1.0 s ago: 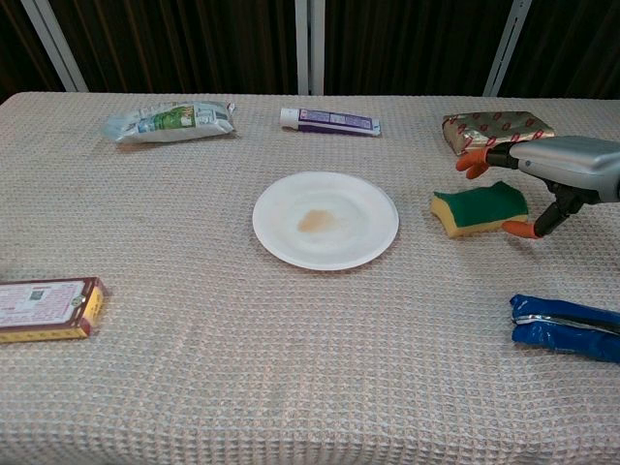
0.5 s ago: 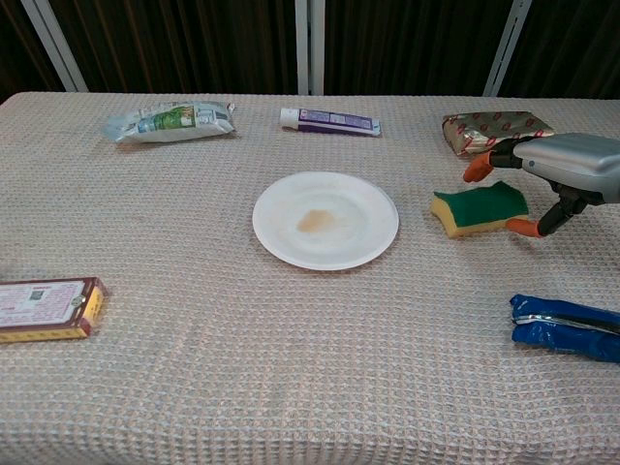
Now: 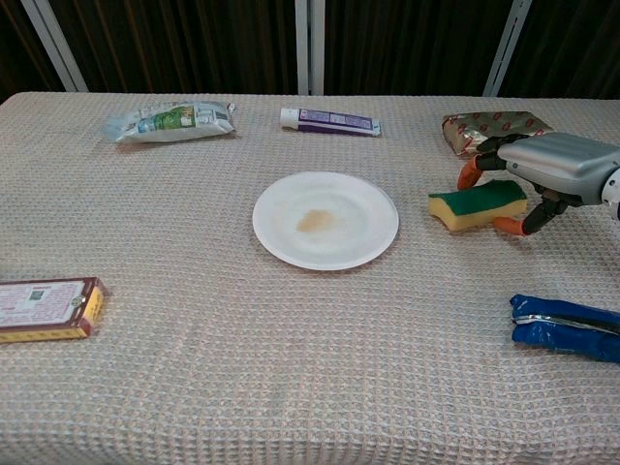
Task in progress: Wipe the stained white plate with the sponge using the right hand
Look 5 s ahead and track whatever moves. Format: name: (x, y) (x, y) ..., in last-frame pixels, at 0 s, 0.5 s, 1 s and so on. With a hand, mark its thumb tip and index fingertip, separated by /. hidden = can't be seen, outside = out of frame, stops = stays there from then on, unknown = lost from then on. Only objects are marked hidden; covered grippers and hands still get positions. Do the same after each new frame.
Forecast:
green and yellow sponge: (478, 204) (482, 199) (429, 167) (329, 190) (334, 185) (337, 207) (313, 199) (320, 195) (342, 166) (406, 167) (444, 174)
right robot hand: (495, 222)/(460, 189) (489, 210)/(468, 188) (435, 170)/(413, 154) (339, 184)/(316, 176) (344, 181)/(322, 175) (347, 202)/(324, 198) (323, 194)/(298, 189) (329, 191)/(306, 185) (352, 163)/(328, 157) (418, 170)/(389, 152) (510, 184)/(476, 117)

